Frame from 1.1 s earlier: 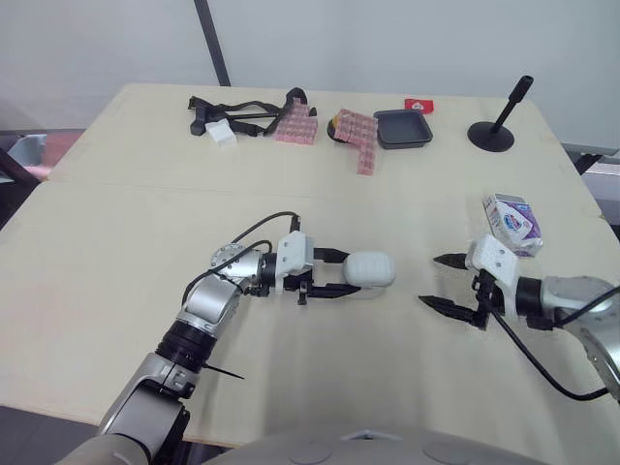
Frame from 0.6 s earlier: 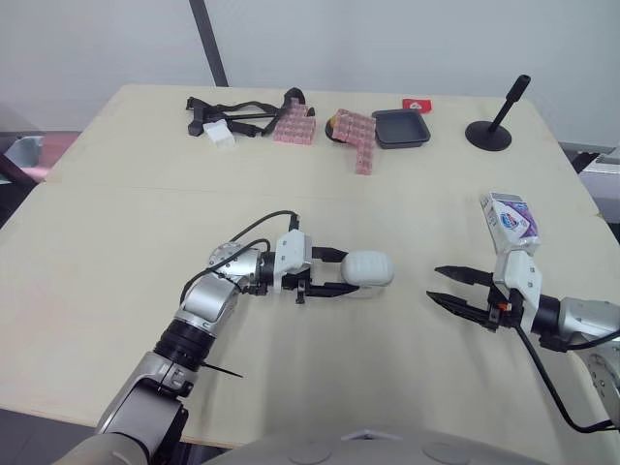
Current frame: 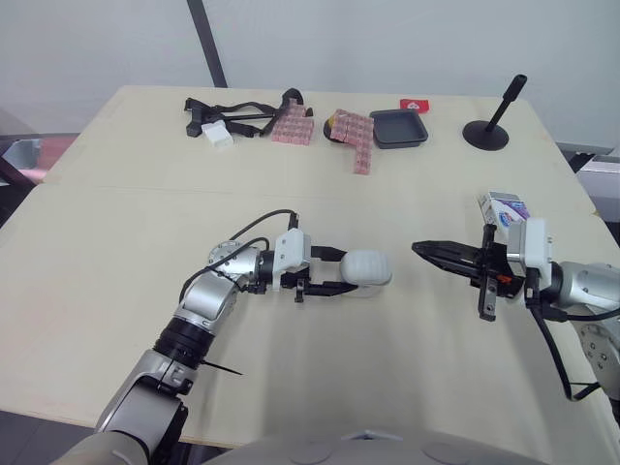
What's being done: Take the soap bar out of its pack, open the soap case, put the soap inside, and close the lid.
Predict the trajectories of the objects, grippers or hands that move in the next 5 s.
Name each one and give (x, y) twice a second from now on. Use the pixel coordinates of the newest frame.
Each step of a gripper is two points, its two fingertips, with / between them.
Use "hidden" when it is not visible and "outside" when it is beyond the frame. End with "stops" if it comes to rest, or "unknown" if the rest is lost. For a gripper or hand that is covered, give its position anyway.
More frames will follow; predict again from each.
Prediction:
white soap case: (365, 271) (365, 271) (365, 271) (365, 271) (364, 270) (365, 270) (365, 270) (363, 270) (352, 267) stops
left gripper: (358, 286)/(354, 255) (358, 286)/(354, 255) (358, 286)/(354, 255) (358, 286)/(354, 255) (358, 286)/(354, 255) (358, 285)/(354, 255) (358, 285)/(354, 255) (357, 282)/(352, 254) (349, 273)/(343, 254) (348, 274)/(340, 255) (347, 275)/(336, 257)
right gripper: (412, 245)/(412, 248) (370, 254)/(370, 257) (369, 263)/(369, 265) (367, 260)/(367, 262) (365, 258)/(365, 261) (374, 257)/(373, 263) (395, 254)/(392, 275) (403, 258)/(399, 311) stops

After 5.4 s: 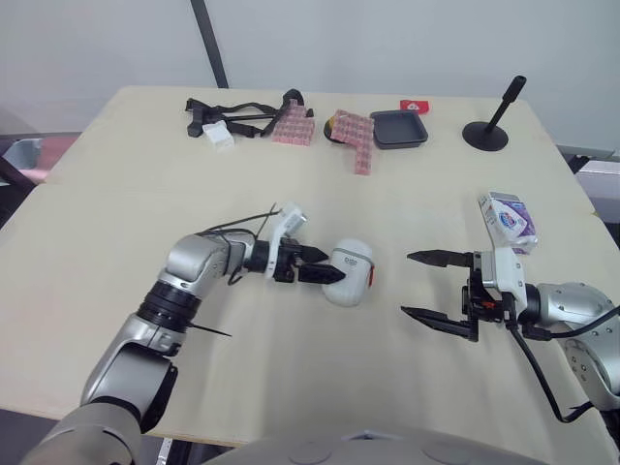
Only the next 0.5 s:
left gripper: (346, 275)/(333, 258) (318, 247)/(302, 210)
right gripper: (406, 256)/(400, 307) (418, 249)/(404, 294)

